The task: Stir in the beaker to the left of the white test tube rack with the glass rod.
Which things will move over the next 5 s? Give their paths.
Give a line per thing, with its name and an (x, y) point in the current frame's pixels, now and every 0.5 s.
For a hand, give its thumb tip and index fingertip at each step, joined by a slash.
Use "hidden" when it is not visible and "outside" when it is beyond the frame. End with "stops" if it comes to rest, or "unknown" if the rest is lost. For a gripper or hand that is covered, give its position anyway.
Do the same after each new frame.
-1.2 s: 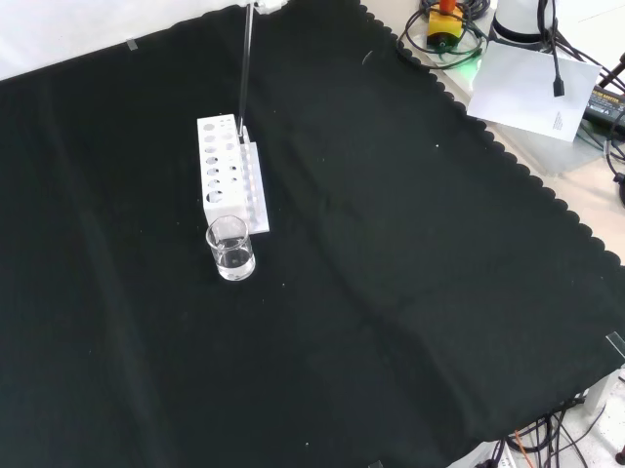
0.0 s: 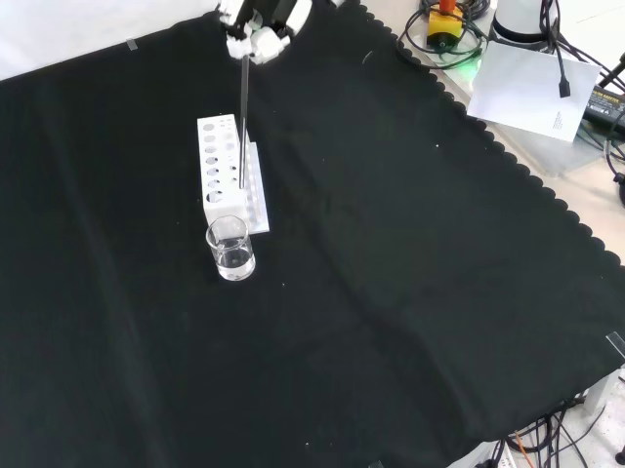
glass rod: (244, 117) (235, 150) (222, 166) (219, 183) (222, 201) (213, 204) (209, 196) (228, 195) (225, 210) (229, 207) (236, 199)
white and black robot hand: (253, 54)/(241, 51) (244, 91)/(231, 89) (228, 108)/(215, 108) (222, 128)/(209, 129) (222, 149)/(209, 152) (212, 153)/(199, 157) (204, 144)/(192, 147) (227, 143)/(215, 146) (225, 159)/(212, 162) (229, 156)/(217, 160) (237, 148)/(225, 151)

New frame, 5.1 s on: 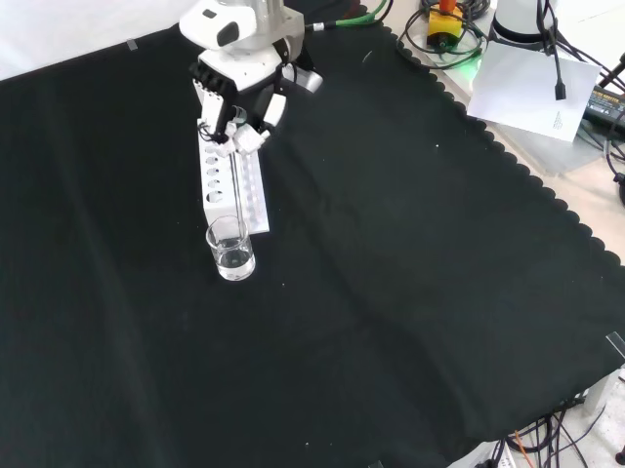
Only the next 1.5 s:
glass rod: (237, 198) (228, 209) (220, 205) (230, 204)
white and black robot hand: (238, 146)/(227, 149) (227, 158)/(215, 162) (219, 152)/(206, 156) (230, 152)/(218, 156)

